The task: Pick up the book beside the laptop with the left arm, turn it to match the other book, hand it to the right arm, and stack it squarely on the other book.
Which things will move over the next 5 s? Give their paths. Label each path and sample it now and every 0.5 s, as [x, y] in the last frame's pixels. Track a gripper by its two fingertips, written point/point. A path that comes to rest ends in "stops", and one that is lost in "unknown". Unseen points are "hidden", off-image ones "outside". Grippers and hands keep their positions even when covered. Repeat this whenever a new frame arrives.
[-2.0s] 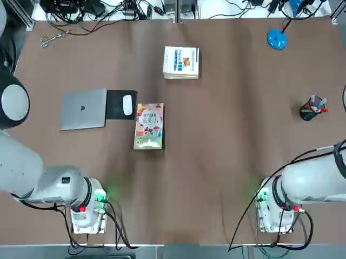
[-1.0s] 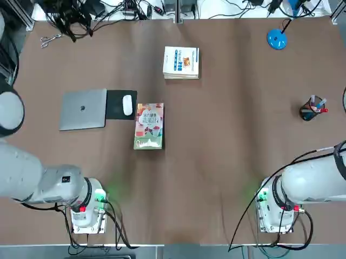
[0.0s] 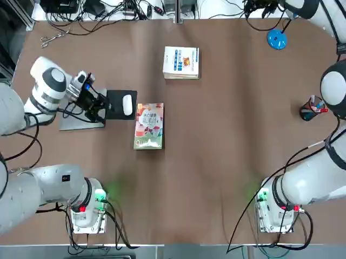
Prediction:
colorful pink and green book: [149, 126] [149, 126] [149, 126] [149, 126] [149, 126] [152, 120] [149, 99] [145, 78] [147, 62] [154, 50] [161, 39]
left gripper: [105, 124]/[112, 111] [117, 131]/[123, 120] [129, 141]/[135, 131] [134, 144]/[139, 133] [138, 138]/[143, 131] [142, 133]/[143, 131] [138, 112]/[139, 110] [134, 90]/[136, 88] [136, 73]/[137, 71] [140, 58]/[141, 57] [144, 44]/[145, 42]
right gripper: [247, 17]/[263, 17] [240, 22]/[255, 20] stops

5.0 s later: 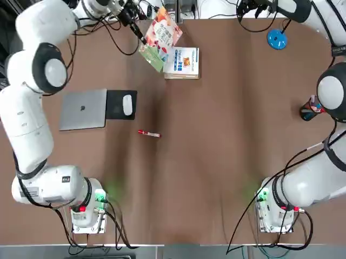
colorful pink and green book: [161, 39] [166, 42] [170, 46] [174, 50] [174, 52] [176, 54] [178, 55] [180, 57] [178, 63] stops
left gripper: [144, 44]/[145, 42] [149, 44]/[150, 43] [154, 45]/[155, 43] [158, 47]/[159, 45] [159, 48]/[160, 46] [160, 49]/[161, 48] [163, 51]/[164, 49] [165, 52]/[166, 50] [165, 53]/[167, 40] [161, 42]/[162, 29] [136, 28]/[140, 17]
right gripper: [241, 21]/[257, 18] [241, 21]/[257, 18] [241, 21]/[257, 18] [241, 21]/[257, 18] [241, 21]/[257, 18] [241, 21]/[257, 18] [241, 21]/[257, 18] [241, 21]/[257, 18] [242, 21]/[257, 18] [242, 22]/[256, 19] [243, 25]/[247, 25]

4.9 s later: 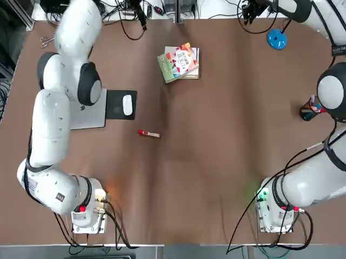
left gripper: [145, 30]/[147, 19] [102, 17]/[110, 11] outside [66, 26]/[83, 23] outside outside outside outside outside outside outside
right gripper: [245, 24]/[251, 23] [231, 30]/[234, 30] [205, 39]/[207, 39] [187, 44]/[189, 44] [177, 51]/[179, 51] [174, 56]/[176, 56] [174, 62]/[176, 62] [177, 60]/[179, 60] [179, 59]/[181, 59] stops

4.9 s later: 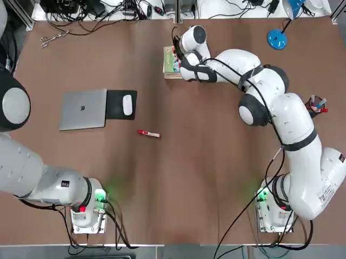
right gripper: [181, 59]/[183, 59] [181, 59]/[183, 59] [181, 59]/[183, 59] [181, 59]/[184, 59] [182, 58]/[184, 58] [181, 54]/[184, 54] [181, 47]/[183, 47] [185, 51]/[188, 51] [192, 47]/[194, 47] [192, 52]/[194, 52] [192, 55]/[194, 55]

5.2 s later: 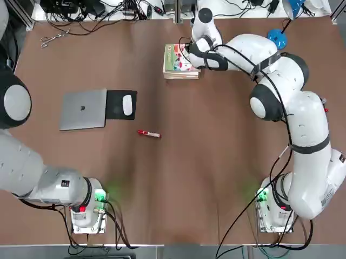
right gripper: [191, 55]/[194, 55] [190, 56]/[192, 56] [189, 57]/[191, 57] [188, 56]/[190, 56] [187, 55]/[189, 55] [189, 47]/[191, 47] [196, 33]/[198, 33] outside outside outside outside

